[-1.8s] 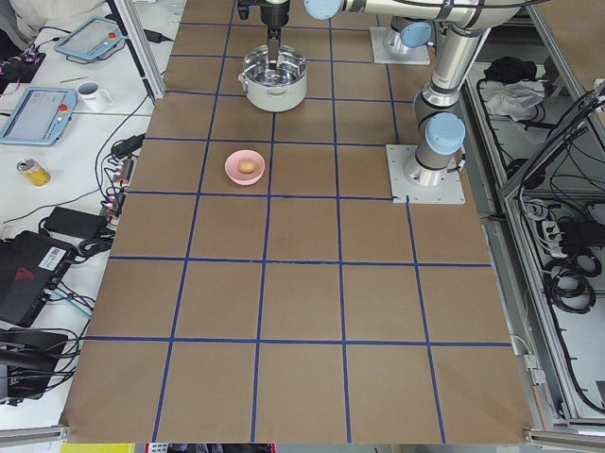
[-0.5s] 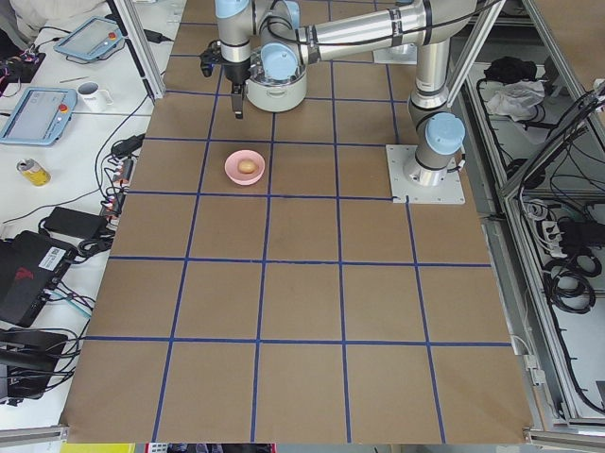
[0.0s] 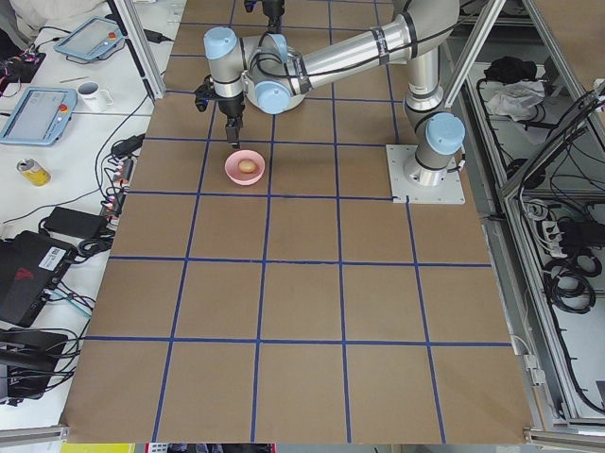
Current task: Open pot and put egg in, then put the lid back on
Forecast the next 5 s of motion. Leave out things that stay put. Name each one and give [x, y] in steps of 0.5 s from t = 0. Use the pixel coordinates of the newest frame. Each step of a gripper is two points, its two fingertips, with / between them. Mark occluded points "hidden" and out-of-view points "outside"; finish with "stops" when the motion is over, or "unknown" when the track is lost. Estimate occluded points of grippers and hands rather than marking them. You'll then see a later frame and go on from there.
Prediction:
brown egg: [247, 166] [247, 166] [247, 166] [247, 166] [248, 167] [248, 167] [249, 167] [249, 167] [247, 149] [246, 126] [251, 98]
glass pot lid: hidden hidden [274, 64] [274, 60] [273, 51] [272, 43] [269, 27] [266, 9] [265, 3] [266, 1] hidden
robot's left gripper: [237, 149]/[240, 130] [241, 168]/[243, 148] [244, 176]/[245, 156] [249, 177]/[248, 157] [254, 178]/[253, 159] [253, 181]/[251, 161] [251, 179]/[250, 160] [251, 176]/[250, 165] [250, 172]/[249, 162] [248, 134]/[249, 124] [251, 78]/[252, 69]
robot's right gripper: [275, 53]/[278, 39] [273, 58]/[276, 45] [272, 63]/[276, 50] [275, 64]/[277, 53] [275, 63]/[276, 55] [273, 46]/[274, 39] [267, 16]/[267, 9] [265, 1]/outside outside stops

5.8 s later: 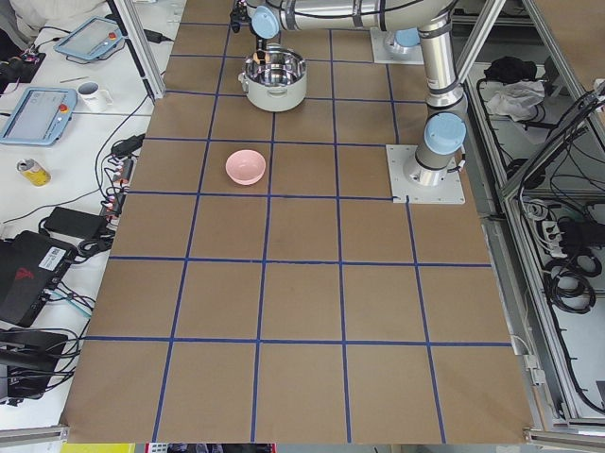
brown egg: [260, 56] [266, 61] [272, 67] [275, 71] [276, 72] hidden hidden hidden [276, 69] stops
robot's left gripper: [263, 64]/[263, 56] [269, 76]/[269, 68] [273, 78]/[274, 70] [275, 80]/[276, 73] [277, 84]/[277, 76] [280, 86]/[280, 79] [277, 86]/[277, 79] [276, 88]/[277, 74] [272, 76]/[273, 60] [266, 65]/[267, 48] [259, 73]/[260, 55]
robot's right gripper: outside outside outside outside outside outside outside outside outside outside [272, 14]/[269, 7]

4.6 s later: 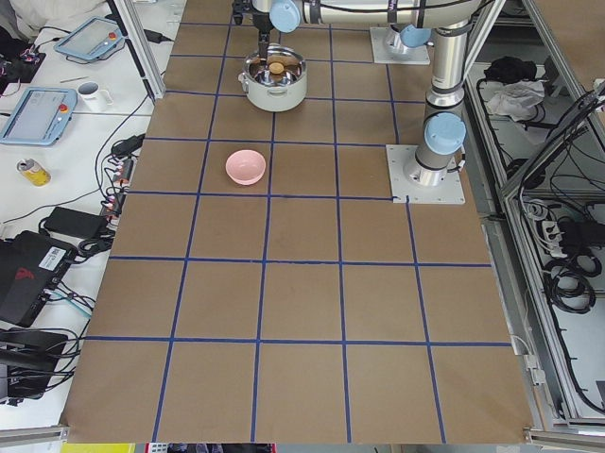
glass pot lid: hidden hidden [270, 52] [273, 60] stops
robot's left gripper: [263, 65]/[264, 48] [259, 77]/[260, 58] [265, 81]/[266, 62] [272, 71]/[273, 53] stops
robot's right gripper: outside [272, 21]/[270, 14] [273, 50]/[272, 42] [276, 61]/[274, 54] stops

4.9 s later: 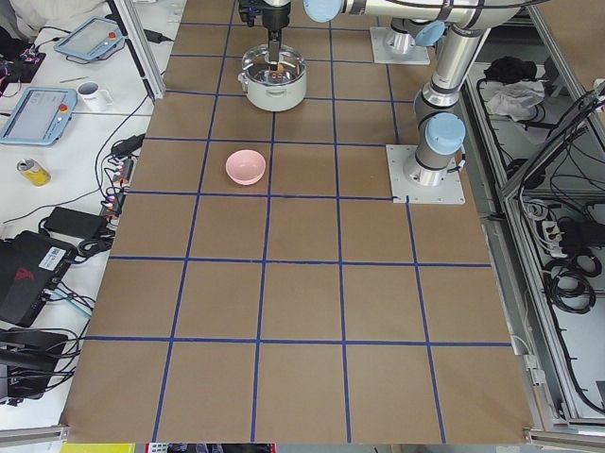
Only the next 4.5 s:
robot's right gripper: [276, 63]/[274, 55] [275, 62]/[274, 55] [275, 63]/[274, 55] [276, 62]/[274, 49] [276, 61]/[274, 47] [276, 61]/[274, 47] [272, 53]/[271, 40] [268, 18]/[271, 8] outside outside

